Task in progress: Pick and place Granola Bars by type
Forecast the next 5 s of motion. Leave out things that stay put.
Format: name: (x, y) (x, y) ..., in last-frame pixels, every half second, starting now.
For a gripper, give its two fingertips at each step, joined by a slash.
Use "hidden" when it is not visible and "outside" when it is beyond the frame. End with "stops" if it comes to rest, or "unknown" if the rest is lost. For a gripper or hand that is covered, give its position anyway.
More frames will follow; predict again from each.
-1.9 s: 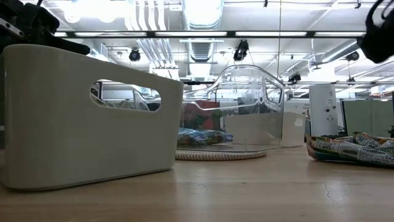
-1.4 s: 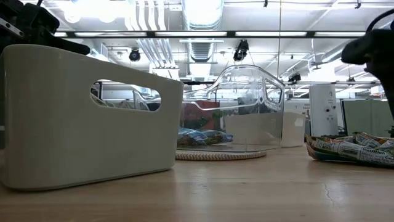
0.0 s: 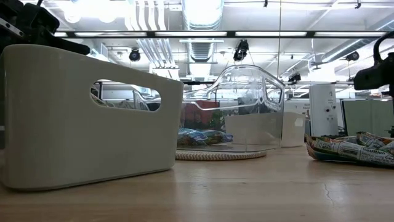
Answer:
blue-wrapped granola bar: (385, 146) (385, 146) (384, 145) (384, 145) (384, 145) (383, 136) (371, 97) (319, 54) (281, 26) (265, 22) (252, 16)
right gripper: outside outside outside outside outside outside (368, 101)/(374, 99) (304, 56)/(314, 57) (261, 27)/(271, 29) (247, 22)/(258, 25) (235, 17)/(245, 20)

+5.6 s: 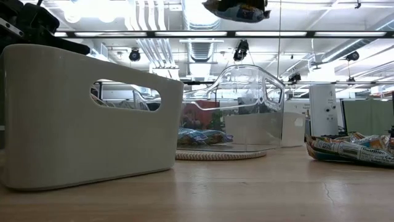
blue-wrapped granola bar: (236, 10) (229, 28) (223, 46) (222, 70) (222, 94) (218, 103) (219, 137) stops
right gripper: (220, 10)/(230, 14) (215, 30)/(223, 32) (211, 49)/(217, 51) (208, 74)/(215, 75) (206, 99)/(213, 99) (207, 109)/(213, 107) (207, 109)/(213, 109) (207, 109)/(213, 110) (208, 100)/(213, 102) (206, 71)/(208, 76) outside

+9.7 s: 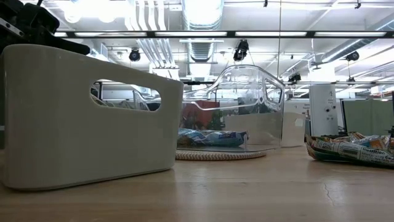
green and orange granola bar: hidden hidden hidden hidden hidden hidden hidden hidden (292, 39) (223, 47) (192, 53)
right gripper: outside outside outside outside outside outside outside outside (321, 51)/(284, 31) (237, 52)/(231, 45) (196, 57)/(201, 55)

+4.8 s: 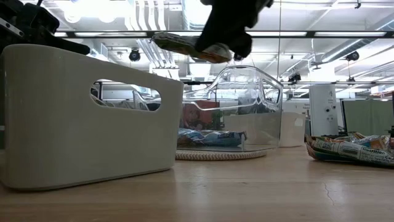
green and orange granola bar: (192, 47) (192, 65) (210, 77) (229, 89) (243, 99) hidden hidden hidden hidden hidden hidden
right gripper: (198, 51)/(202, 49) (193, 68)/(198, 67) (210, 81)/(215, 79) (228, 93)/(233, 91) (243, 105)/(247, 103) (249, 116)/(253, 115) (252, 123)/(255, 122) (252, 123)/(254, 122) (254, 124)/(252, 123) (256, 125)/(248, 123) (256, 119)/(249, 118)

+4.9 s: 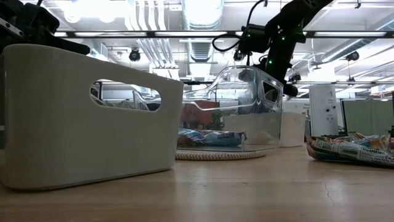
right gripper: (255, 122)/(247, 121) (261, 108)/(254, 108) (286, 75)/(283, 75) outside outside outside (373, 17)/(393, 12) (354, 44)/(393, 43) (349, 82)/(393, 82) (345, 111)/(392, 112) (342, 125)/(386, 129)

